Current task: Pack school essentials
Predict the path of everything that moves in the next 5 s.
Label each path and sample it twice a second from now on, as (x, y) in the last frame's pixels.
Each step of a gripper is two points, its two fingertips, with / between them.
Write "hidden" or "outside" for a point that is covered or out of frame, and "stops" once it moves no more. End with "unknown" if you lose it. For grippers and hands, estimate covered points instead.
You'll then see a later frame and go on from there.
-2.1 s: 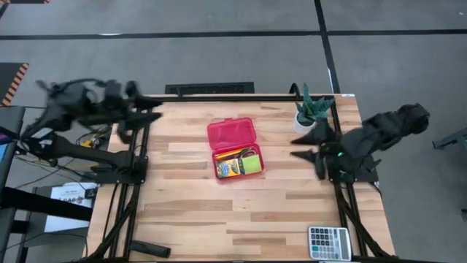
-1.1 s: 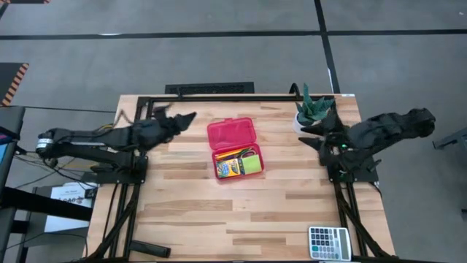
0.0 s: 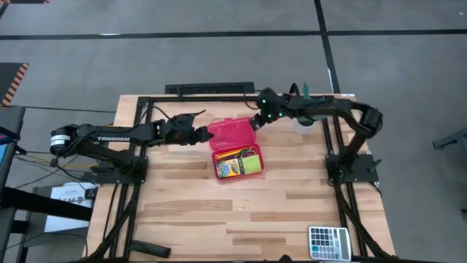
pink pencil case: (235, 148) (235, 148) (235, 148) (234, 146) (236, 151) (242, 153) (249, 153) stops
robot's left gripper: (208, 136)/(213, 136) (219, 157)/(220, 157) (224, 176)/(224, 176) (223, 175)/(223, 175) (226, 172)/(226, 172) (224, 160)/(226, 160) (194, 141)/(194, 141) (219, 139)/(219, 139) (230, 142)/(230, 142) (230, 138)/(230, 138) (233, 133)/(233, 133)
robot's right gripper: (252, 122)/(256, 120) (249, 127)/(253, 125) (251, 127)/(252, 126) (249, 120)/(249, 119) (251, 124)/(251, 124) (251, 124)/(251, 124) (251, 123)/(251, 122) (248, 120)/(248, 120) (247, 121)/(250, 116) (280, 141)/(285, 134) (276, 157)/(281, 152)

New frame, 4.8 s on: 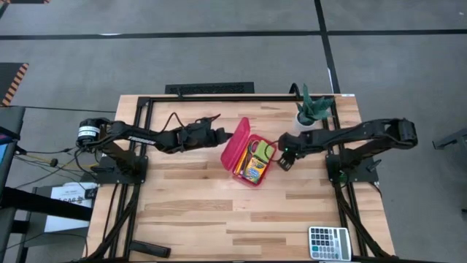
pink pencil case: (248, 153) (246, 155) (246, 157) (248, 161) (248, 163) (247, 163) (247, 162) (247, 161) (249, 159) (248, 159) (245, 161)
robot's left gripper: (232, 135)/(232, 135) (238, 138)/(238, 138) (250, 152)/(250, 152) (251, 170)/(251, 170) (245, 171)/(245, 171) (238, 195)/(238, 195) (226, 190)/(226, 190) (224, 174)/(224, 174) (214, 156)/(214, 156) (232, 173)/(232, 173) (233, 183)/(233, 183)
robot's right gripper: (283, 156)/(288, 151) (264, 159)/(268, 155) (269, 153)/(273, 148) (264, 144)/(268, 140) (262, 146)/(265, 142) (263, 138)/(266, 134) (264, 150)/(266, 146) (267, 166)/(269, 161) (267, 165)/(268, 160) (269, 134)/(272, 130) (266, 147)/(268, 143)

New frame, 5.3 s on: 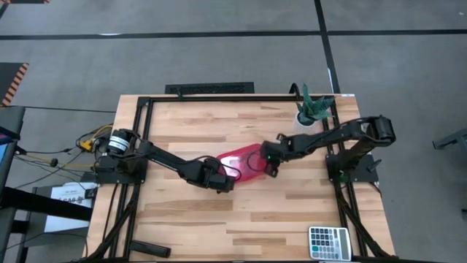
pink pencil case: (244, 164) (246, 167) (248, 170) (248, 173) (244, 174) (244, 174) (244, 174) (244, 174) (235, 174) stops
robot's left gripper: (222, 180)/(222, 180) (218, 170)/(218, 170) (214, 163)/(214, 163) (213, 169)/(213, 169) (207, 163)/(207, 163) (240, 144)/(240, 144) (250, 158)/(250, 158) (250, 175)/(250, 175) (247, 190)/(247, 190) (233, 173)/(233, 173) (203, 143)/(203, 143)
robot's right gripper: (266, 159)/(268, 154) (269, 171)/(270, 166) (275, 154)/(277, 149) (273, 164)/(275, 159) (275, 174)/(276, 169) (276, 181)/(277, 176) (270, 191)/(270, 186) (265, 179)/(267, 174) (277, 183)/(279, 177) (286, 171)/(287, 165) (327, 131)/(326, 126)

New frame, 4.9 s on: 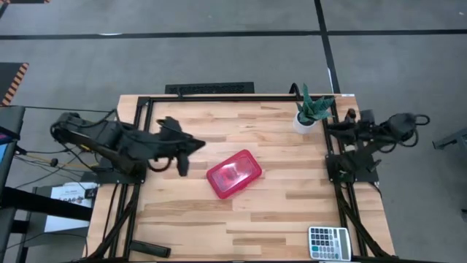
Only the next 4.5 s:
robot's left gripper: (210, 144)/(210, 144) (188, 157)/(188, 157) (175, 166)/(175, 166) (177, 178)/(177, 178) (171, 188)/(171, 188) (176, 181)/(176, 181) stops
robot's right gripper: (325, 133)/(324, 128) (317, 131)/(318, 127) (311, 130)/(312, 126) (293, 151)/(294, 147) stops

